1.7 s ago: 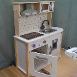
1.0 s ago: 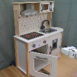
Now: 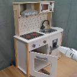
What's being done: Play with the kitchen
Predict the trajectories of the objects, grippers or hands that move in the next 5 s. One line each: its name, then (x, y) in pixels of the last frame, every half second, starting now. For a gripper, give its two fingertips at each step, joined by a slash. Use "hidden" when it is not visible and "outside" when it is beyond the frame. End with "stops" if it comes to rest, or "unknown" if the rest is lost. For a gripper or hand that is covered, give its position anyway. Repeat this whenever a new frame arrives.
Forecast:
white robot gripper: (57, 46)/(61, 47) (54, 45)/(58, 48) (52, 46)/(54, 49) (49, 47)/(51, 52) (47, 49)/(49, 53) (45, 50)/(47, 55) (43, 51)/(45, 57) (43, 52)/(43, 59) (43, 56)/(43, 63) (44, 58)/(44, 66) (45, 59)/(45, 68)

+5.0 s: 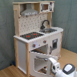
white oven door with window: (43, 66) (43, 66) (43, 66) (43, 65) (43, 64) (42, 63) (42, 61) (40, 60) (39, 59) stops
white robot gripper: (45, 59)/(45, 68) (47, 59)/(47, 67) (51, 58)/(50, 65) (53, 55)/(52, 62) (53, 54)/(52, 60) (51, 53)/(51, 60) (50, 51)/(49, 58) (48, 50)/(48, 56) (46, 47)/(47, 54) (47, 47)/(47, 53) (48, 47)/(49, 53)

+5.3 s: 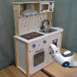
white robot gripper: (49, 47)/(50, 53) (49, 46)/(51, 51) (49, 45)/(50, 49) (48, 45)/(50, 49) (48, 45)/(50, 49) (48, 45)/(50, 48) (48, 46)/(50, 47) (48, 44)/(51, 44) (48, 41)/(52, 40) (49, 38)/(53, 37) (49, 35)/(53, 35)

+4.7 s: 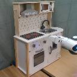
white robot gripper: (49, 37)/(53, 36) (50, 35)/(53, 34) (51, 31)/(54, 30) (52, 27)/(55, 26) (52, 23)/(55, 23) (51, 21)/(55, 21) (51, 19)/(54, 19) (50, 17)/(53, 18) (50, 15)/(53, 15) (49, 14)/(52, 14) (47, 13)/(51, 13)

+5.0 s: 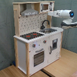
white microwave door with gray handle: (46, 7) (46, 7) (46, 7) (46, 7) (46, 7) (46, 7) (46, 7) (47, 7) (47, 7) (48, 7) (49, 7)
white robot gripper: (47, 13)/(51, 13) (45, 12)/(49, 12) (43, 11)/(47, 11) (42, 10)/(45, 10) (40, 10)/(44, 10) (39, 10)/(43, 10) (38, 10)/(42, 9) (40, 10)/(43, 9) (42, 9)/(44, 9) (44, 9)/(45, 9) (46, 9)/(47, 9)

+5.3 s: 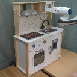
white robot gripper: (47, 9)/(48, 9) (48, 9)/(49, 9) (49, 9)/(50, 9) (49, 8)/(51, 8) (50, 6)/(53, 6) (53, 2)/(55, 3) (54, 1)/(56, 2) (53, 1)/(55, 2) (52, 0)/(54, 2) (51, 2)/(52, 4) (50, 3)/(51, 7)

